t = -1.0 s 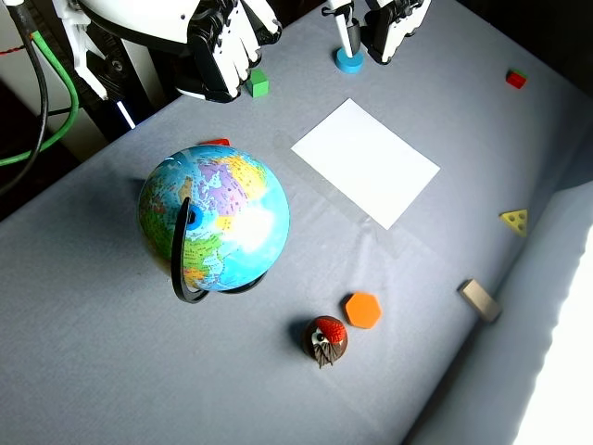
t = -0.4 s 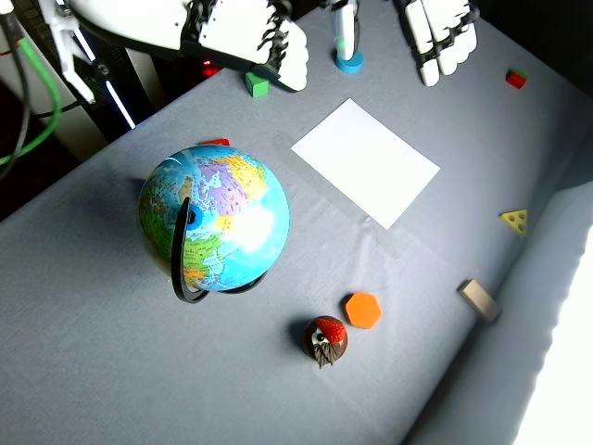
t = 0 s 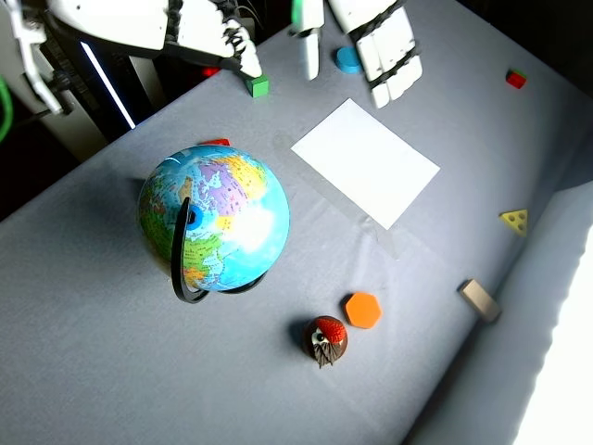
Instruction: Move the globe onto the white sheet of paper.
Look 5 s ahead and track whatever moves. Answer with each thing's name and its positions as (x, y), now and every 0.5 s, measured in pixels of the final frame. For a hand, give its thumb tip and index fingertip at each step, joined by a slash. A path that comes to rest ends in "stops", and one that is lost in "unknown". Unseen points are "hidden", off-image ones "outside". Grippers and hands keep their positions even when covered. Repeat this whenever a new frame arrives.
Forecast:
globe on black stand: (214, 222) (214, 222) (214, 222) (214, 222) (214, 222) (216, 221) (244, 209) (288, 191) (335, 171) (364, 154) (380, 137)
left robot hand: (202, 14)/(247, 41) (120, 60)/(176, 93) (79, 116)/(150, 156) (92, 155)/(170, 197) (106, 194)/(190, 238) (132, 220)/(218, 265) (159, 216)/(242, 256) (196, 200)/(276, 239) (236, 183)/(312, 217) (262, 166)/(332, 201) (279, 151)/(344, 184)
right robot hand: (311, 79)/(381, 107) (275, 98)/(344, 127) (276, 97)/(347, 125) (274, 96)/(343, 124) (273, 94)/(340, 122) (269, 94)/(335, 123) stops

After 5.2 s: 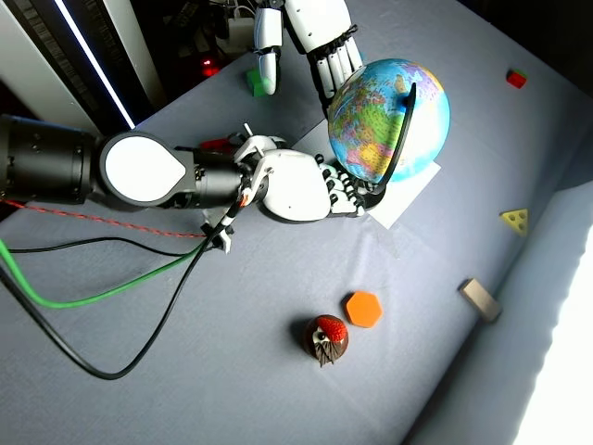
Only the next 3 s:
globe on black stand: (386, 131) (397, 108) stops
left robot hand: (286, 145)/(348, 178) (296, 122)/(357, 156) (289, 118)/(350, 153) (272, 113)/(333, 156) (235, 112)/(287, 178) (221, 107)/(249, 187) (197, 108)/(230, 163)
right robot hand: (269, 94)/(335, 121) (269, 95)/(335, 123) (267, 95)/(333, 122) (256, 91)/(322, 120) (230, 83)/(298, 118) (205, 77)/(272, 116) (213, 70)/(260, 95)

